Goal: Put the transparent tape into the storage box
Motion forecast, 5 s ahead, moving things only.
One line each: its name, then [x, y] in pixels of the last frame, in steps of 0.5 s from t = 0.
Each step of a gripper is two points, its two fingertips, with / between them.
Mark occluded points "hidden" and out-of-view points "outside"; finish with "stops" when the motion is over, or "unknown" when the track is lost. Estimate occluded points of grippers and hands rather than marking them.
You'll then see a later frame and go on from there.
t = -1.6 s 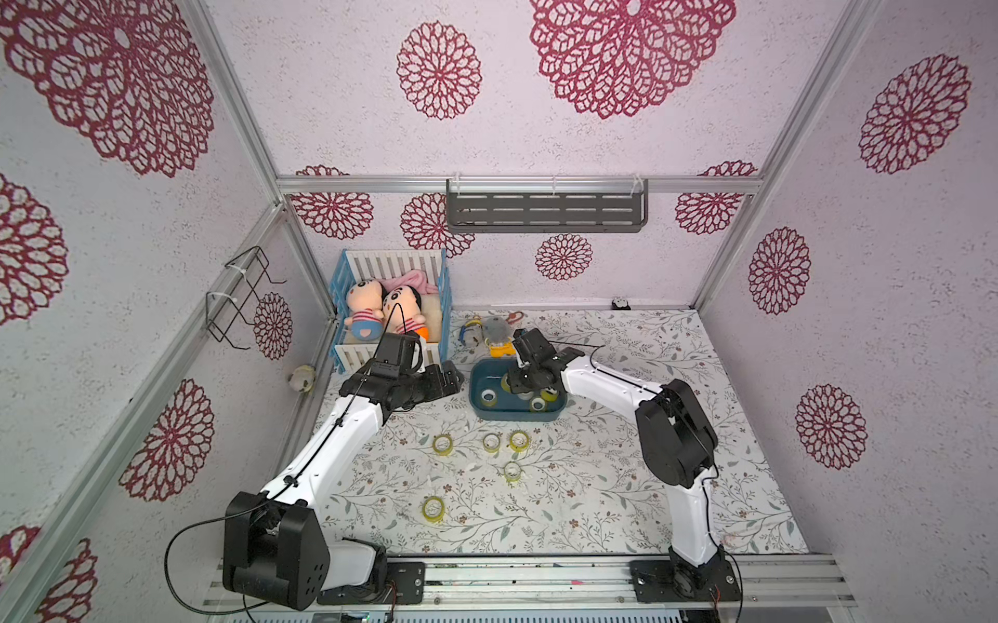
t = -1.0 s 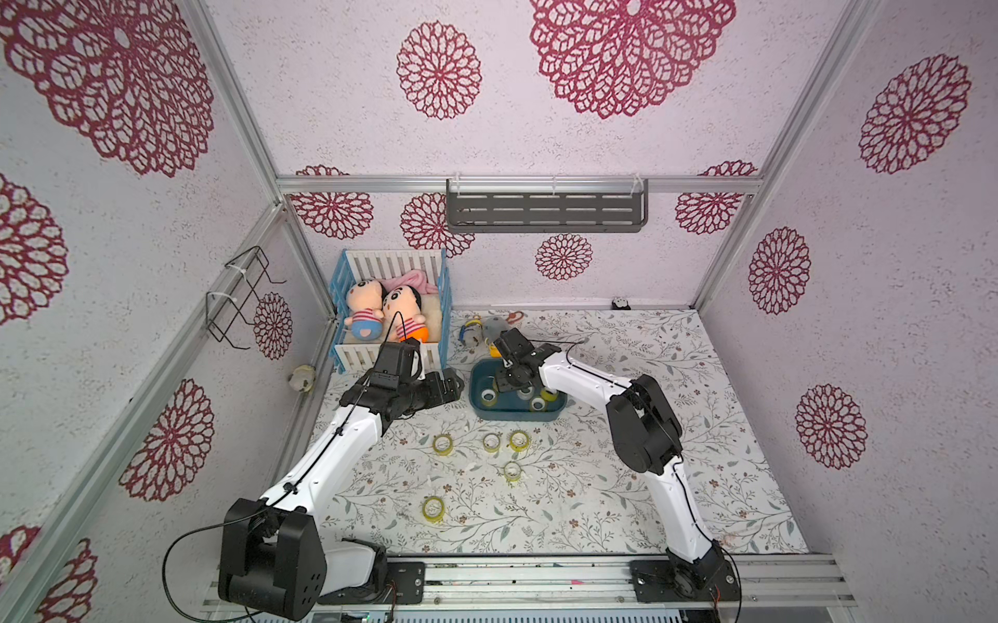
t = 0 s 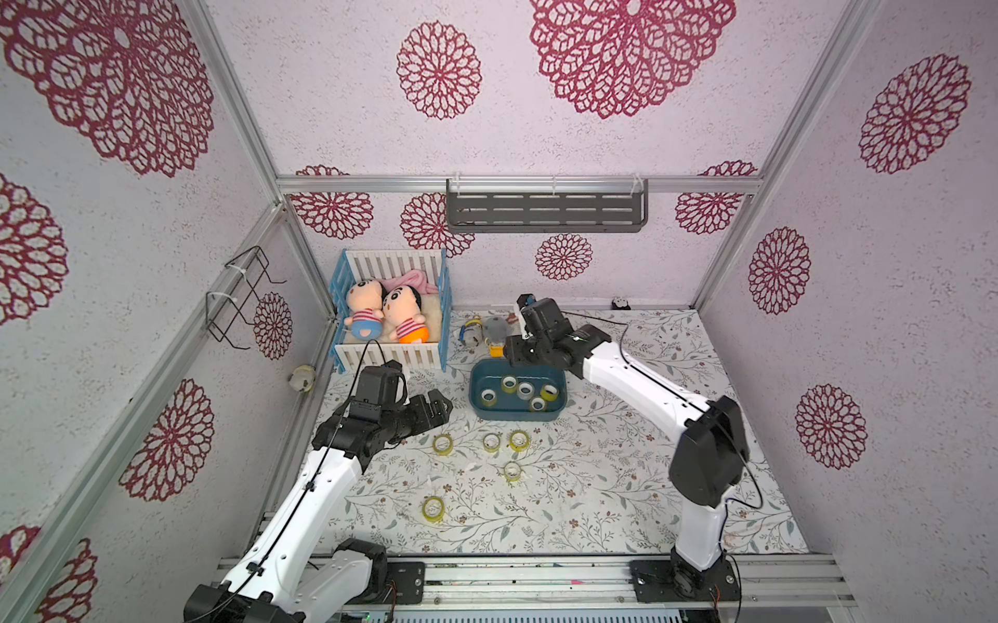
yellowish tape roll: [434, 508] [434, 508] [434, 508] [434, 508] [445, 504] [475, 494] [501, 485] stops
robot's left gripper: [417, 420]/[451, 406] [405, 424]/[442, 409] [398, 422]/[436, 408] [382, 419]/[417, 399] [383, 418]/[418, 399] [383, 418]/[418, 398] [390, 419]/[423, 399] [417, 419]/[449, 404] stops
robot's right gripper: [504, 351]/[523, 349] [529, 434]/[546, 428] [502, 457]/[525, 452] [447, 495]/[474, 485] [438, 508]/[464, 495] [462, 496]/[487, 485] [517, 487]/[543, 479] [518, 461]/[545, 455] [521, 463]/[545, 456] [523, 464]/[539, 457] [524, 465]/[535, 460]

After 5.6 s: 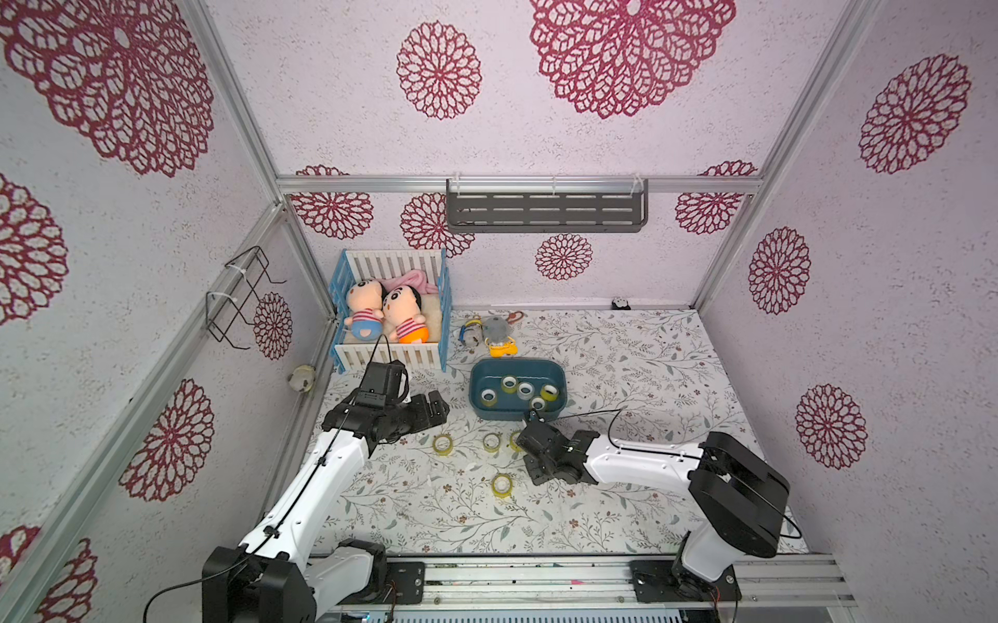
robot's left gripper: [412, 422]/[448, 409] [411, 420]/[447, 407] [408, 407]/[444, 395] [416, 380]/[449, 365] [405, 400]/[438, 384] [408, 399]/[440, 383] [414, 398]/[445, 382] [414, 398]/[445, 382] [428, 402]/[458, 388] [446, 417]/[478, 406] [430, 407]/[466, 399]
robot's right gripper: [538, 462]/[542, 460] [541, 435]/[545, 434] [533, 404]/[536, 403] [511, 369]/[515, 368] [497, 372]/[500, 371] [497, 390]/[500, 389] [490, 396]/[513, 391] [492, 359]/[517, 354] [538, 420]/[561, 417] [539, 433]/[562, 433] [524, 435]/[545, 434]

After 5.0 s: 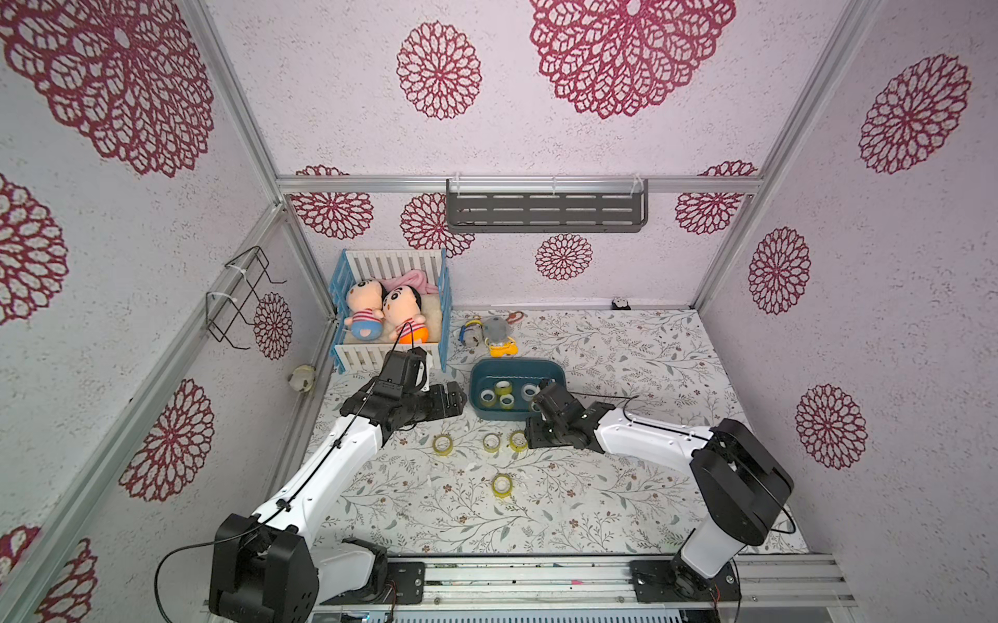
yellowish tape roll: [519, 441] [521, 442] [529, 445] [534, 445] [541, 427] [540, 394] [520, 387] [517, 391] stops
robot's right gripper: [525, 435]/[547, 433] [520, 442]/[543, 438] [532, 445]/[555, 441] [538, 442]/[547, 441] [552, 436]/[558, 435] [544, 385]/[550, 385] [525, 384]/[530, 383] [523, 390]/[529, 389] [519, 392]/[537, 389] [533, 378]/[553, 375] [552, 425]/[571, 424]

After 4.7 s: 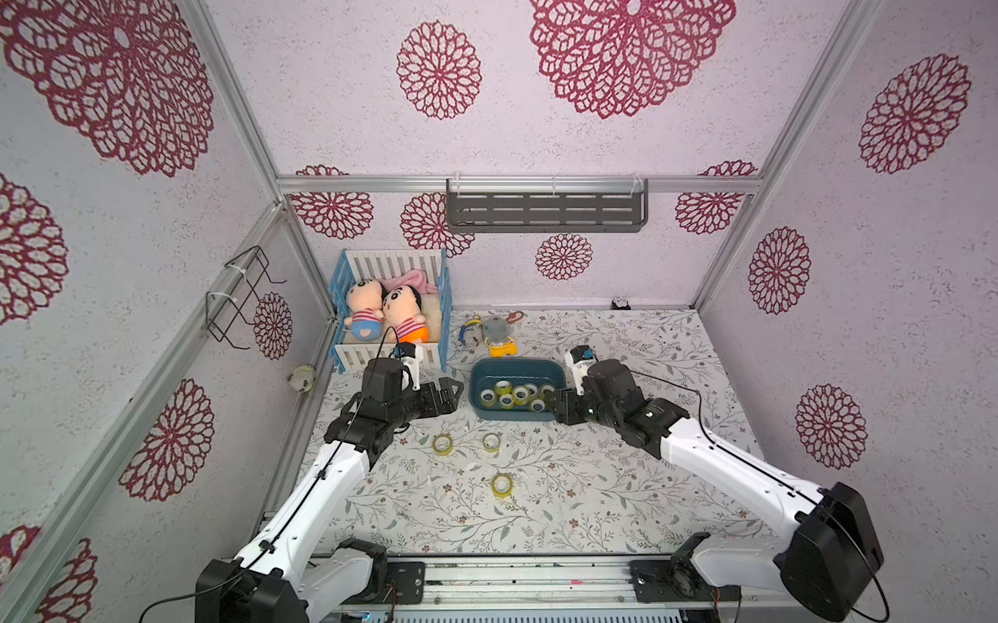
robot's right gripper: [545, 400]/[564, 397] [551, 443]/[569, 442] [538, 457]/[556, 458] [522, 466]/[541, 467] [499, 457]/[520, 456] [497, 442]/[517, 442] [493, 442]/[513, 441] [516, 442]/[536, 441] [515, 439]/[535, 437] [512, 443]/[531, 441] [527, 441]/[530, 440]

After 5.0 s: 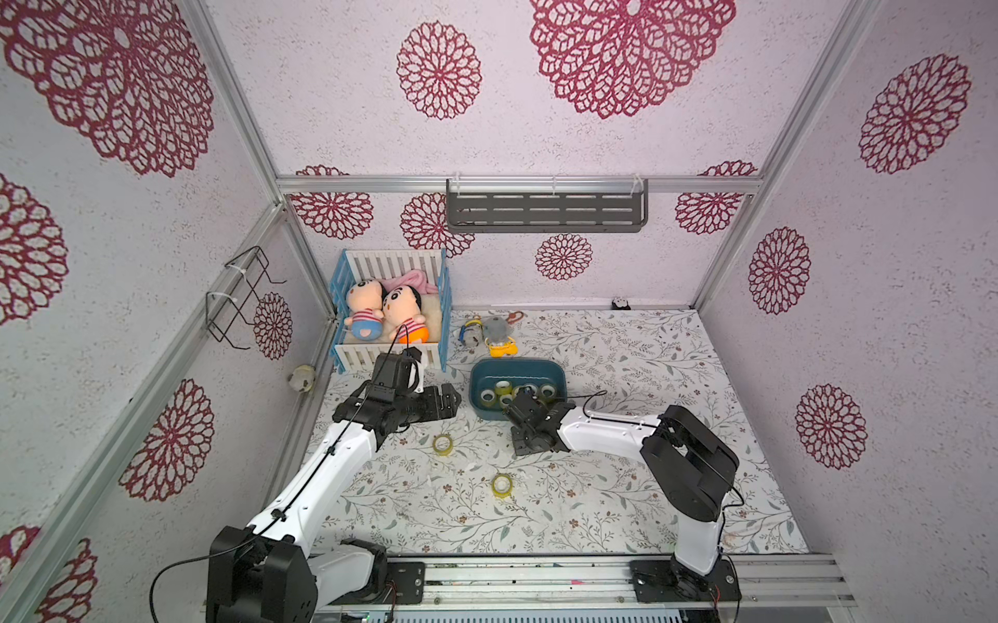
yellowish tape roll: [443, 444] [443, 444] [443, 444] [443, 444] [443, 444] [443, 444] [443, 444] [443, 444] [443, 444] [452, 447] [477, 451]
robot's left gripper: [425, 405]/[460, 399] [424, 399]/[460, 395] [416, 393]/[452, 388] [416, 398]/[452, 391] [417, 398]/[453, 391] [418, 404]/[453, 393] [417, 436]/[453, 419] [445, 441]/[481, 432] [442, 443]/[479, 434] [449, 444]/[485, 432] [483, 449]/[519, 441]
robot's right gripper: [527, 440]/[530, 440] [534, 427]/[538, 427] [508, 363]/[511, 363] [485, 381]/[503, 380] [503, 372]/[523, 371] [527, 465]/[548, 462] [518, 441]/[540, 440] [569, 449]/[589, 450] [570, 462]/[592, 463] stops

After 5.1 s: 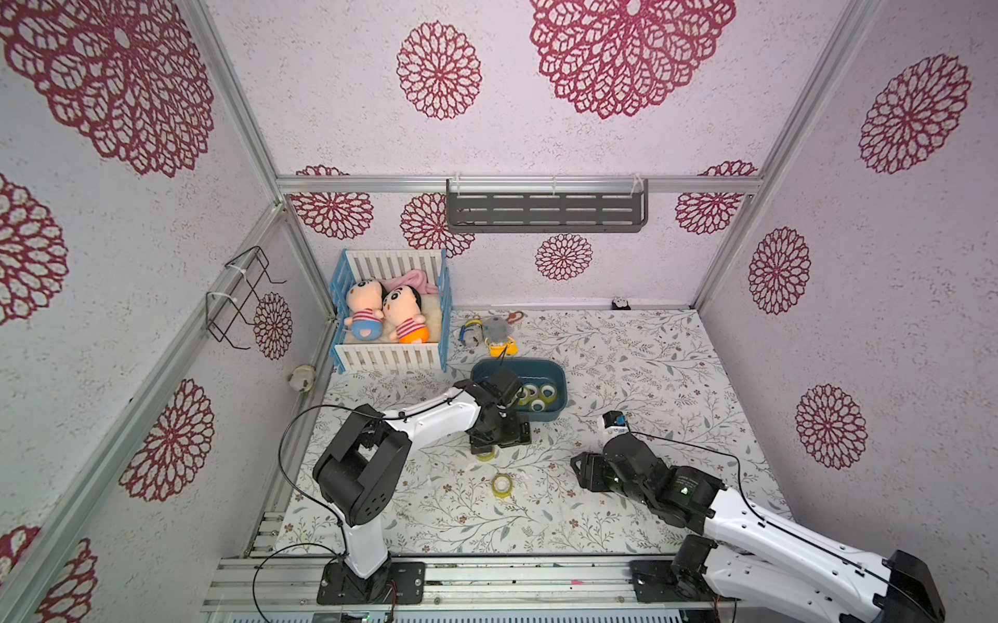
yellowish tape roll: [485, 452] [489, 452] [490, 452] [490, 452] [490, 452] [494, 447] hidden hidden [541, 389] stops
robot's left gripper: [492, 450]/[529, 442] [447, 405]/[484, 389] [386, 423]/[425, 406] [371, 420]/[412, 404] [374, 420]/[414, 404] [374, 420]/[415, 405] [374, 421]/[415, 407] [376, 421]/[417, 407] [383, 416]/[423, 403] [388, 415]/[428, 403] [396, 409]/[436, 401]
robot's right gripper: [571, 463]/[594, 463] [557, 451]/[579, 452] [499, 449]/[522, 448] [496, 454]/[518, 452] [490, 448]/[512, 447] [499, 443]/[517, 442] [522, 450]/[528, 449] [544, 434]/[549, 434] [547, 388]/[552, 388] [535, 378]/[555, 378] [551, 384]/[573, 384]

